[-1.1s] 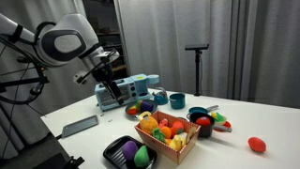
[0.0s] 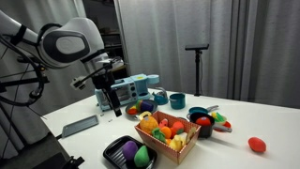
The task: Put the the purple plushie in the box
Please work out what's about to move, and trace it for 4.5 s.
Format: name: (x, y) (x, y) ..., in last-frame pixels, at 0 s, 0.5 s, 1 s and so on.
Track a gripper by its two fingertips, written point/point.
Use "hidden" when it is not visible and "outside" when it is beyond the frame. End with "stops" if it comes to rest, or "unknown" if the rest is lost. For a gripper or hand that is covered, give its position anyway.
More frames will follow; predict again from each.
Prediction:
purple plushie: (130, 150) (130, 150) (130, 150) (129, 149) (127, 146) (131, 149) (135, 151) (139, 138) (144, 113) (157, 101)
robot gripper: (119, 116)/(118, 112) (123, 135)/(122, 129) (129, 152)/(126, 144) (131, 156)/(128, 148) (127, 147)/(128, 142) (133, 149)/(130, 145) (138, 150)/(133, 147) (140, 136)/(137, 133) (145, 112)/(143, 109) (157, 100)/(155, 98)

